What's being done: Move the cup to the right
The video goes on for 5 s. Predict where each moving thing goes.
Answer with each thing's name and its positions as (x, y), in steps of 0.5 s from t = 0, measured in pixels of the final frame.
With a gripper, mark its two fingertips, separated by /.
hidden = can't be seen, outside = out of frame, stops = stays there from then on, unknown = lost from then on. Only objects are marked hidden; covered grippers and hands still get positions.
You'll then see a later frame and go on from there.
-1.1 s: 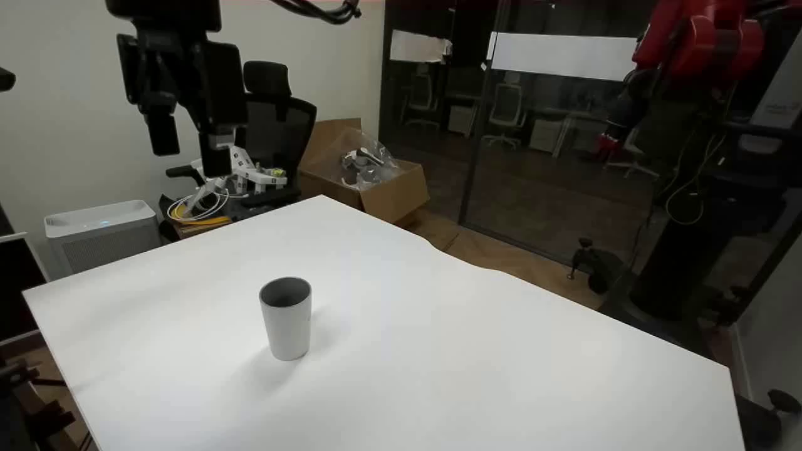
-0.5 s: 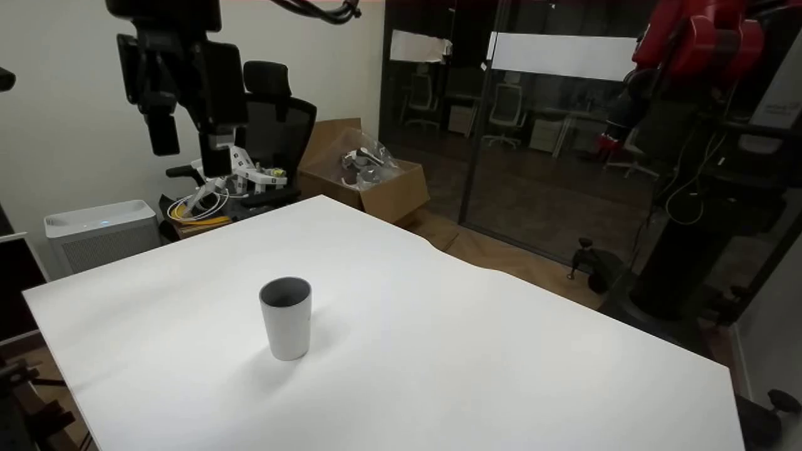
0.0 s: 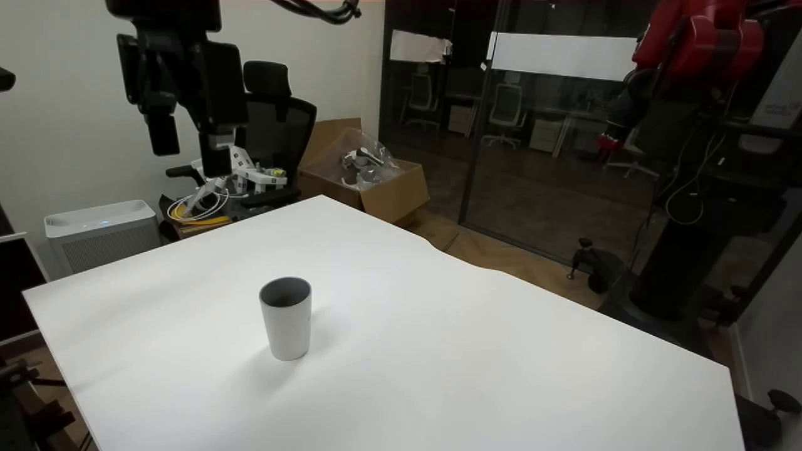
gripper: (219, 174)/(171, 154) (252, 168)/(204, 149) (347, 223)/(302, 200) (335, 266)/(291, 249) (333, 270)/(288, 256) (325, 303)/(280, 290) (335, 309)/(291, 299) (343, 298)/(301, 290) (324, 295)/(283, 284) (310, 311)/(271, 295) (303, 318)/(284, 310)

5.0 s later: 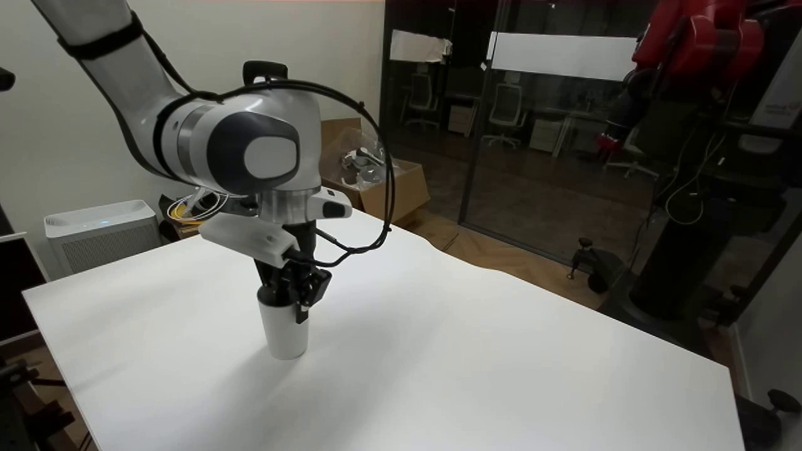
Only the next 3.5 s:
white cup: (284, 317) (275, 324) (303, 311) (334, 297) (368, 297) (380, 303) (386, 305) (391, 307)
gripper: (303, 318)/(284, 310) (296, 316)/(292, 314) (296, 313)/(292, 311) (345, 293)/(342, 290) (379, 300)/(377, 296) (388, 307)/(387, 303) (396, 311)/(395, 307) (405, 308)/(401, 290)

